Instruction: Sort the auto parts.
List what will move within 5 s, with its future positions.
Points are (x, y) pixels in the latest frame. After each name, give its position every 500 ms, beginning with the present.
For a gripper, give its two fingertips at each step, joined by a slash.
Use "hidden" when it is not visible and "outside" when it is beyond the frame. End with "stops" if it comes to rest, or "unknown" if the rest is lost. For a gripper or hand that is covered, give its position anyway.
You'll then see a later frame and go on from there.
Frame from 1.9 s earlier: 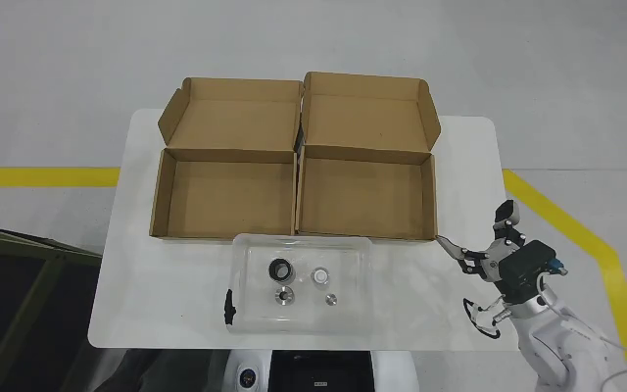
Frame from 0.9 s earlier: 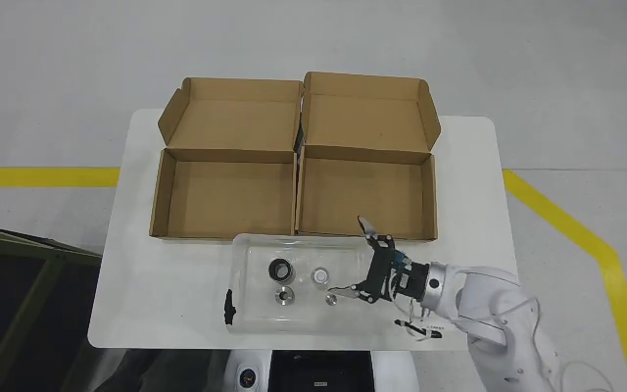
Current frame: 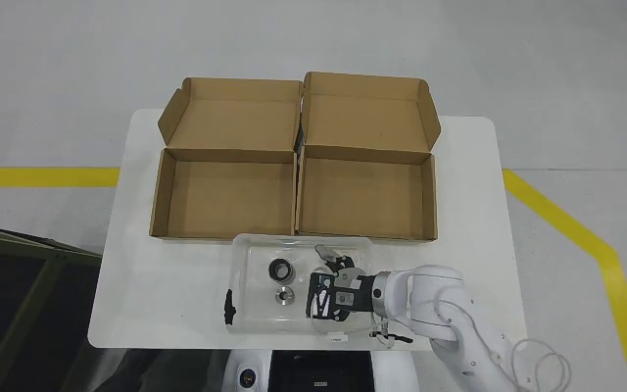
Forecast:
small white-capped bottle: (320, 277) (320, 277) hidden hidden hidden (302, 268) (307, 244) (315, 218) (319, 193) (323, 176) (325, 175)
robot's right gripper: (309, 321)/(318, 250) (310, 322)/(318, 253) (312, 307)/(320, 254) (311, 288)/(314, 267) (303, 291)/(305, 269) (294, 281)/(295, 256) (297, 258)/(300, 232) (306, 233)/(312, 208) (308, 202)/(314, 181) (315, 182)/(323, 165) (319, 177)/(327, 162)

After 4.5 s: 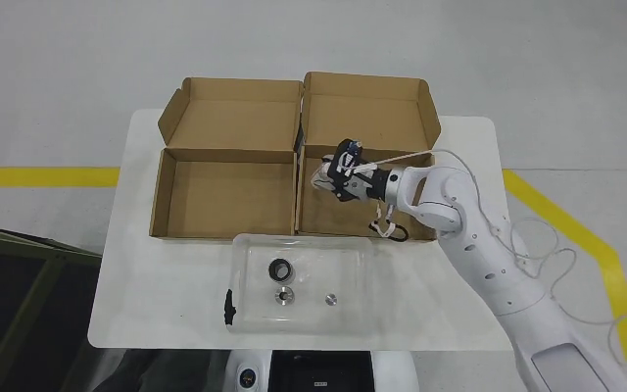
robot's right gripper: (315, 182)/(323, 165) (319, 177)/(327, 162) (313, 185)/(328, 159) (308, 194)/(334, 141) (306, 235)/(324, 172) (310, 285)/(321, 223) (323, 315)/(332, 250) (324, 326)/(330, 262) (327, 320)/(331, 262) (329, 320)/(330, 271) (329, 309)/(329, 286)

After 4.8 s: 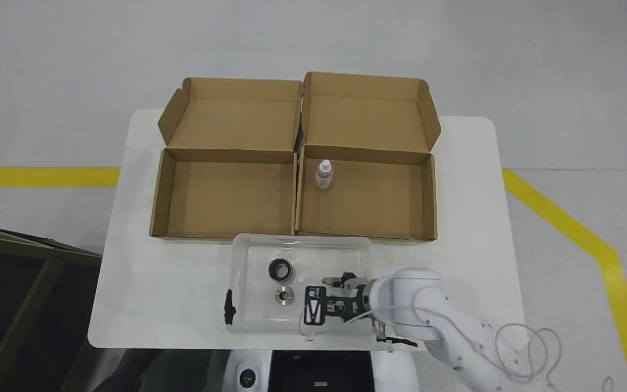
small silver metal part: hidden hidden hidden hidden hidden (320, 215) (332, 198) hidden hidden hidden hidden
robot's right gripper: (328, 312)/(329, 280) (327, 303)/(327, 294) (309, 292)/(309, 283) (290, 280)/(290, 270) (289, 250)/(291, 240) (309, 221)/(312, 211) (325, 201)/(329, 191) (338, 187)/(341, 179) (341, 184)/(345, 177) (343, 185)/(346, 178) (339, 193)/(347, 176)

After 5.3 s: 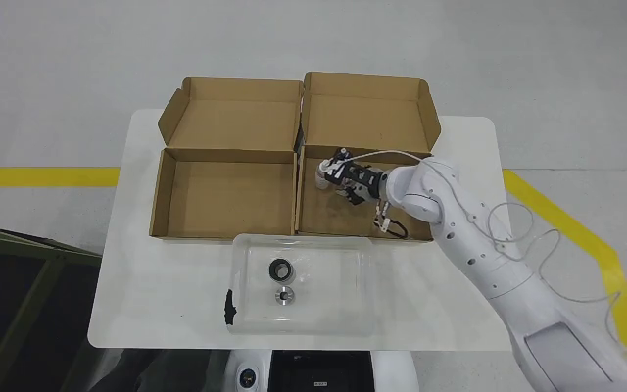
black cylindrical sleeve: (281, 270) (281, 270) (281, 270) (281, 270) (281, 270) (281, 270) hidden hidden hidden (269, 267) (264, 258)
robot's right gripper: (335, 195)/(347, 171) (330, 208)/(348, 168) (306, 254)/(319, 206) (281, 292)/(287, 231) (269, 306)/(271, 246) (275, 296)/(278, 245) (277, 286)/(281, 243) (275, 288)/(279, 245) (273, 280)/(274, 255) (265, 281)/(267, 254) (259, 273)/(259, 244)

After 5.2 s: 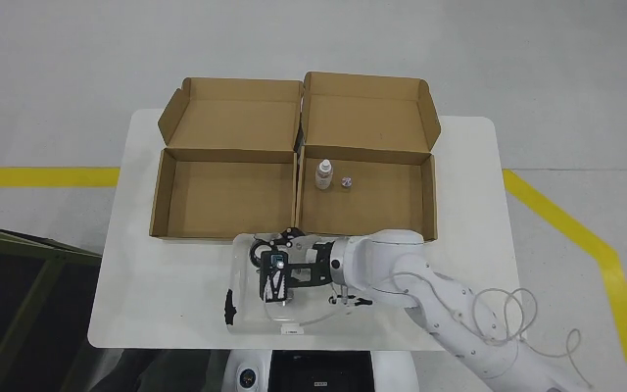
black cylindrical sleeve: (263, 255) (260, 236) (257, 210) (257, 189) hidden hidden hidden hidden (270, 177) stops
robot's right gripper: (258, 268)/(259, 239) (255, 251)/(257, 221) (250, 224)/(255, 196) (250, 202)/(255, 176) (252, 188)/(259, 164) (261, 185)/(268, 164) (261, 189)/(269, 162) (245, 200)/(256, 149) (235, 244)/(241, 184) (256, 287)/(260, 225) (265, 312)/(267, 252)

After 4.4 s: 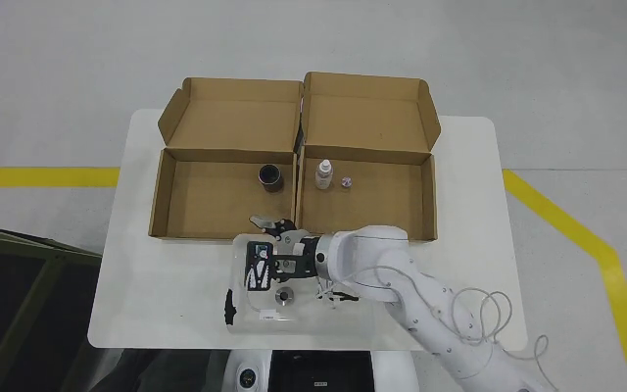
silver metal flange: (284, 296) hidden hidden hidden hidden hidden hidden (251, 275) (249, 268) (250, 250) (251, 232)
robot's right gripper: (252, 279)/(256, 218) (262, 309)/(265, 248) (274, 316)/(276, 260) (279, 315)/(280, 265) (278, 316)/(278, 275) (276, 305)/(275, 284) (262, 299)/(262, 278) (249, 293)/(247, 269) (242, 282)/(241, 256) (241, 264)/(243, 238) (242, 245)/(245, 219)

